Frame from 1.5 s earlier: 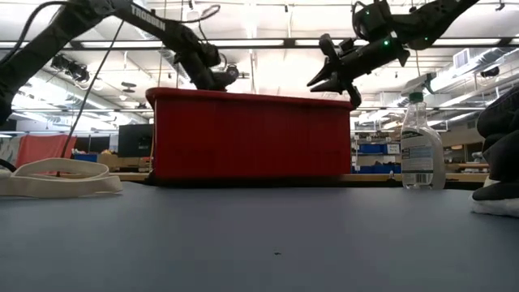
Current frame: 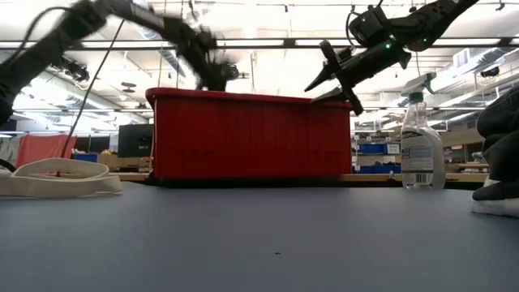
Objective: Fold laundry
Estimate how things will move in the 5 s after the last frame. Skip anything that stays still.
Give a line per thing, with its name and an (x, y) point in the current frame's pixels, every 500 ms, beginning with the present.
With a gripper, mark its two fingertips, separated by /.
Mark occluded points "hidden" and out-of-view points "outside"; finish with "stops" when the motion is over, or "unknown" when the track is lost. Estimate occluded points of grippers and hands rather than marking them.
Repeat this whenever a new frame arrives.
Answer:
dark navy shorts: hidden hidden (274, 91) (316, 123) (319, 164) (316, 165) (312, 156) (300, 141) (281, 130) (276, 137) (278, 142)
robot's left gripper: (229, 103)/(229, 103) outside outside (261, 98)/(264, 94) (224, 153)/(233, 136) (212, 171)/(218, 157) (207, 183)/(209, 179) (233, 92)/(233, 91) (243, 71)/(244, 70) (265, 63)/(266, 61) (260, 78)/(268, 60)
robot's right gripper: (305, 90)/(311, 101) (301, 84)/(306, 96) (300, 80)/(305, 93) (315, 92)/(322, 104) (336, 121)/(345, 134) (345, 174)/(357, 185) (324, 200)/(327, 202) (340, 109)/(341, 110) (307, 66)/(308, 67) (273, 73)/(273, 74) (272, 71)/(273, 72)

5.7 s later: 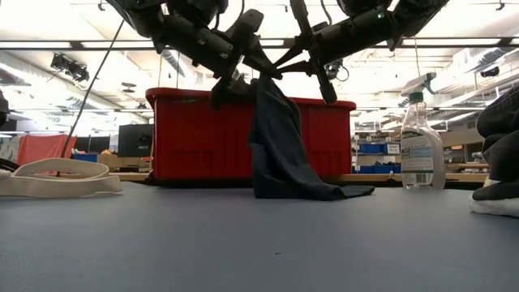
dark navy shorts: (289, 147) (286, 135) (282, 118) (277, 104) (272, 93) (269, 106) (263, 143) (264, 168) (266, 173) (268, 177) (268, 178)
robot's left gripper: (270, 99)/(283, 78) (272, 86)/(273, 85) (267, 34)/(266, 31) (263, 37)/(262, 34) (259, 26)/(259, 24) (245, 46)/(243, 44) (225, 101)/(222, 96) (237, 158)/(238, 155) (216, 175)/(226, 159) (204, 155)/(218, 133) (206, 195)/(226, 170)
robot's right gripper: (268, 72)/(269, 73) (274, 74)/(278, 83) (299, 26)/(302, 54) (280, 21)/(279, 39) (277, 25)/(277, 26) (278, 44)/(279, 46) (289, 111)/(290, 114) (284, 144)/(285, 146) (292, 154)/(307, 171) (320, 135)/(344, 158) (317, 152)/(352, 192)

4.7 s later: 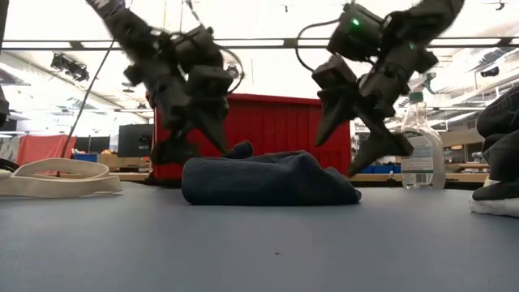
dark navy shorts: (268, 178) (268, 178) (263, 179) (260, 158) (414, 47) hidden hidden hidden hidden hidden hidden
robot's left gripper: (207, 177)/(225, 153) (212, 205)/(233, 181) (213, 207)/(236, 183) (216, 186)/(236, 156) (279, 27)/outside (324, 11)/outside (342, 23)/outside (341, 37)/outside (299, 33)/(310, 1) (251, 81)/(261, 69) (238, 110)/(241, 98)
robot's right gripper: (319, 144)/(349, 173) (306, 154)/(341, 194) (276, 170)/(299, 196) (283, 131)/(284, 134) outside outside outside outside outside outside/(420, 16) (337, 5)/(343, 21)

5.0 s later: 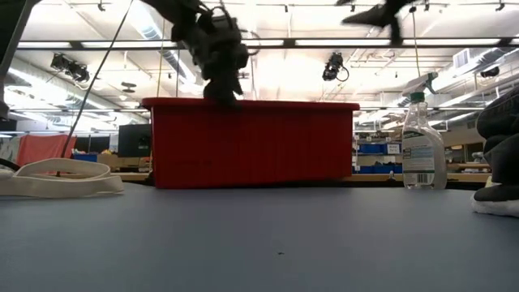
bright blue shorts: hidden hidden hidden hidden hidden hidden hidden hidden (221, 51) (176, 40) (193, 107)
robot's left gripper: (238, 110)/(241, 98) (199, 98)/(198, 89) (206, 80)/(209, 72) (203, 116)/(207, 112) (186, 159)/(192, 158) (189, 150)/(194, 150) (183, 168)/(185, 168) (216, 90)/(216, 90) outside outside outside
robot's right gripper: (337, 5)/(343, 21) (283, 65)/(291, 73) (284, 105)/(290, 109) (280, 101)/(286, 106) (279, 101)/(286, 106) (282, 103)/(288, 108) (281, 101)/(288, 107) (281, 90)/(287, 96) (284, 47)/(288, 55) (313, 15)/(315, 28) (291, 110)/(296, 114)

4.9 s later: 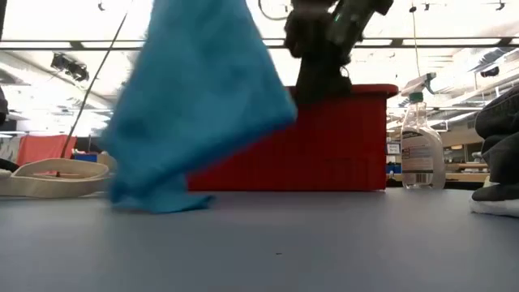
bright blue shorts: (193, 101) (191, 128) (198, 118) (206, 105) (213, 92) (245, 135) (253, 168) (247, 171) (248, 171) (264, 165) (281, 102)
red plastic bin: (257, 139) (269, 135) stops
robot's left gripper: outside (209, 29)/(208, 27) (199, 82)/(199, 81) (191, 112)/(192, 112) (219, 35)/(219, 35) (248, 61)/(250, 55) (272, 67)/(277, 50) (212, 80)/(217, 71) (170, 137)/(173, 129) (186, 130)/(190, 121) (230, 91)/(229, 85)
robot's right gripper: (298, 100)/(303, 107) (276, 114)/(279, 118) (251, 121)/(253, 126) (272, 70)/(274, 74) (299, 36)/(302, 42) (334, 37)/(337, 48) (293, 38)/(296, 70) (242, 140)/(256, 164) (218, 167)/(230, 190) (244, 116)/(244, 117) (289, 11)/(289, 12)

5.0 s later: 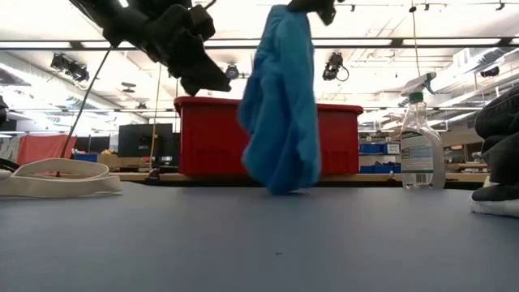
bright blue shorts: (281, 102) (302, 79) (283, 73) (282, 103) (271, 123) (265, 129) (266, 133) (264, 139) (256, 153) (260, 171) (263, 178)
robot's left gripper: (230, 91)/(229, 85) (250, 94)/(250, 84) (263, 66)/(260, 56) (241, 71)/(241, 69) (253, 73)/(254, 70) (246, 72)/(248, 70) (224, 97)/(226, 95) (236, 96)/(247, 83) (234, 100)/(248, 85) (233, 110)/(247, 96) (160, 141)/(170, 133)
robot's right gripper: (289, 11)/(289, 12) outside outside (315, 37)/(315, 37) (276, 66)/(277, 66) (275, 56)/(276, 58) (268, 52)/(269, 53) (243, 51)/(253, 67) (257, 89)/(272, 101) (269, 111)/(279, 118) (281, 144)/(290, 150)

